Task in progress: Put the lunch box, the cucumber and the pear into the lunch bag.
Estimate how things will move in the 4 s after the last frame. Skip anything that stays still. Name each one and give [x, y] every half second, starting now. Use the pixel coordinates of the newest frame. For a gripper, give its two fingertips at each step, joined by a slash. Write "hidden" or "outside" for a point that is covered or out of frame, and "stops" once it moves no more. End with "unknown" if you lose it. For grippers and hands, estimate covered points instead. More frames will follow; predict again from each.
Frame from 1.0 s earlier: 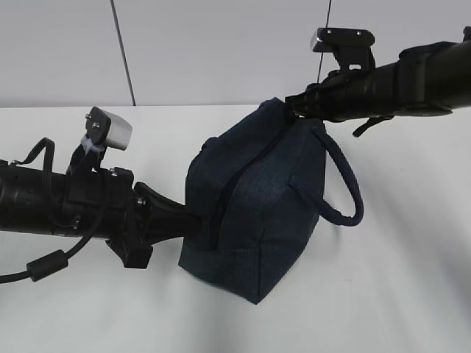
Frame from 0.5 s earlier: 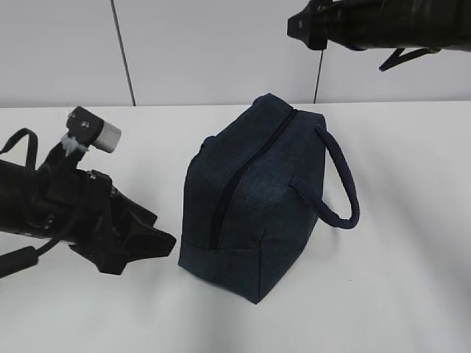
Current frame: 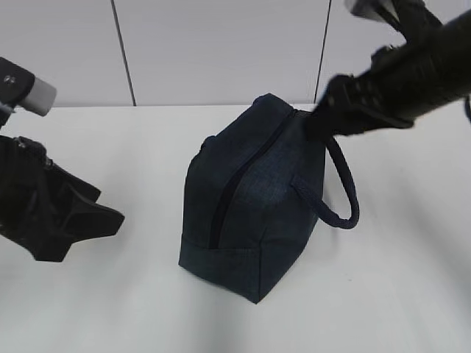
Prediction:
robot's left gripper: [104, 204]/[120, 221] outside/[14, 232] outside outside stops
robot's right gripper: [307, 130]/[339, 127] outside outside outside stops

